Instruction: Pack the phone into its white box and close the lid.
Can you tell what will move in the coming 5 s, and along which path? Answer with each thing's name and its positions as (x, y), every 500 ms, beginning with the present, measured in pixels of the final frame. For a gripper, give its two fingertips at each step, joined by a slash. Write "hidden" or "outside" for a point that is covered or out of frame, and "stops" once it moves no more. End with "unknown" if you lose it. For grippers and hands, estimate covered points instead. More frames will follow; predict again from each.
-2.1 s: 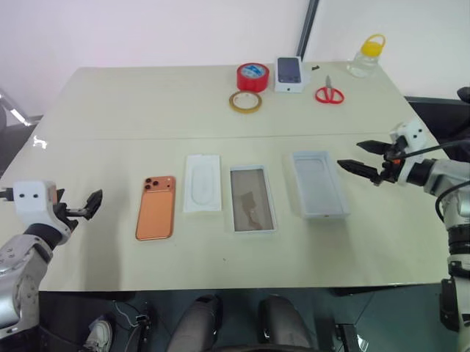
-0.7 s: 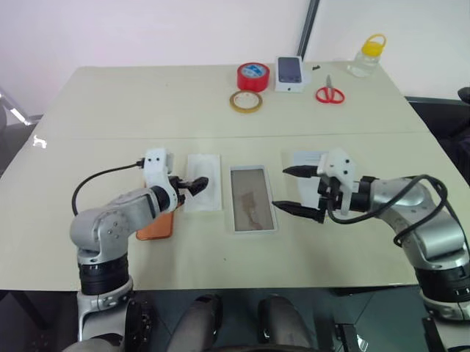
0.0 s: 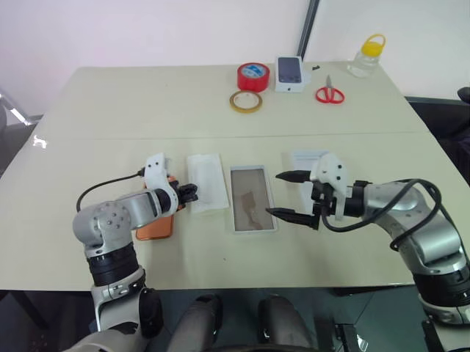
white insert tray: (207, 183) (195, 168) (192, 162) (192, 158) (207, 165) (217, 174) (215, 177) (215, 179) (215, 182) stops
white box base: (252, 199) (252, 199) (240, 192) (225, 183) (221, 181) (220, 181) (216, 182) stops
left gripper: (198, 188)/(198, 197) (184, 171)/(186, 178) (181, 166)/(183, 174) (181, 162)/(183, 170) (195, 165)/(195, 173) (207, 169)/(204, 176) (174, 172)/(165, 173) (173, 200)/(154, 187) (167, 200)/(148, 188) (151, 196)/(138, 192) (146, 204)/(138, 210)
right gripper: (265, 210)/(275, 176) (256, 255)/(256, 217) (241, 237)/(240, 208) (223, 219)/(223, 190) (233, 200)/(235, 175) (242, 189)/(247, 166) (226, 171)/(228, 168) (215, 185)/(217, 181) (209, 192)/(211, 189) (192, 193)/(194, 189) (175, 210)/(176, 206)

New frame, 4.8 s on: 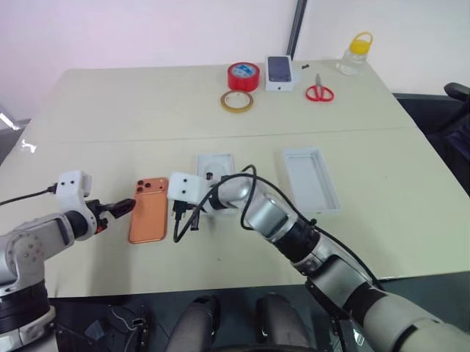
orange phone: (148, 210) (159, 210) (161, 206) (158, 205) (159, 205) (161, 194) (187, 171) (214, 176) (219, 182) stops
left gripper: (135, 201)/(131, 207) (163, 208)/(149, 216) (172, 214)/(160, 218) (171, 211)/(158, 216) (165, 208)/(158, 213) (163, 197)/(159, 202) (187, 174)/(184, 179) (214, 178)/(211, 182) (227, 174)/(211, 186) (213, 176)/(200, 184) (193, 177)/(188, 180)
right gripper: (175, 208)/(176, 204) (174, 214)/(176, 209) (175, 215)/(176, 211) (173, 216)/(174, 211) (175, 207)/(176, 203) (190, 193)/(191, 190) (224, 183)/(225, 181) (242, 183)/(243, 181) (245, 183)/(245, 181) stops

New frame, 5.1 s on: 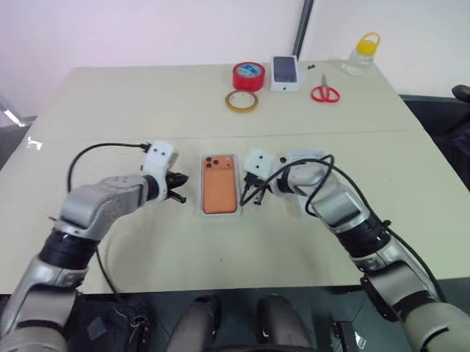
orange phone: (220, 184) (246, 192) (271, 200) (282, 205) (285, 207) (285, 208) (284, 207) (281, 206) (283, 207) (275, 205) (277, 205)
white insert tray: (220, 185) (246, 193) (271, 201) (282, 205) (285, 207) (285, 208) (284, 207) (281, 207) (283, 207) (275, 205) (277, 205)
white box base: (220, 186) (246, 193) (271, 201) (282, 206) (285, 208) (286, 208) (285, 208) (282, 208) (283, 208) (276, 207) (278, 207)
white box lid with phone picture: (315, 183) (319, 185) (325, 186) (328, 186) (330, 186) (330, 186) (330, 181) (328, 170) (245, 163) (235, 197) (267, 200)
left gripper: (189, 177)/(186, 180) (221, 187)/(218, 189) (250, 197)/(248, 199) (259, 205)/(257, 207) (261, 204)/(259, 206) (246, 193)/(244, 195) (233, 189)/(231, 191) (237, 202)/(235, 205) (189, 165)/(187, 169) (217, 182)/(214, 184) (258, 196)/(256, 198)
right gripper: (244, 180)/(245, 177) (266, 190)/(267, 187) (288, 201)/(289, 198) (297, 201)/(299, 198) (304, 201)/(306, 197) (307, 192)/(316, 183) (306, 187)/(320, 180) (310, 180)/(314, 178) (242, 169)/(248, 172) (230, 193)/(236, 195) (278, 173)/(283, 177)

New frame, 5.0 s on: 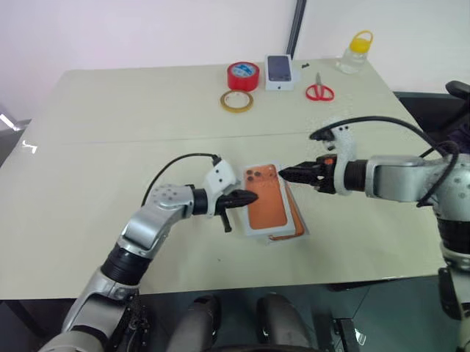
white box lid with phone picture: (267, 200) (267, 200) (273, 202) (278, 202) (282, 203) stops
left gripper: (258, 196)/(256, 198) (231, 185)/(229, 188) (239, 195)/(237, 197) (251, 203)/(249, 205) (261, 209)/(258, 211) (262, 209)/(260, 211) (263, 208)/(261, 210) (266, 199)/(263, 201) (267, 197)/(265, 199) (209, 188)/(207, 190) (171, 177)/(169, 181)
right gripper: (278, 173)/(283, 177) (293, 183)/(296, 185) (294, 187)/(297, 187) (298, 190)/(301, 189) (301, 194)/(303, 191) (303, 197)/(305, 194) (305, 200)/(307, 197) (305, 213)/(307, 211) (305, 224)/(307, 222) (317, 177)/(319, 175) (328, 158)/(330, 156)

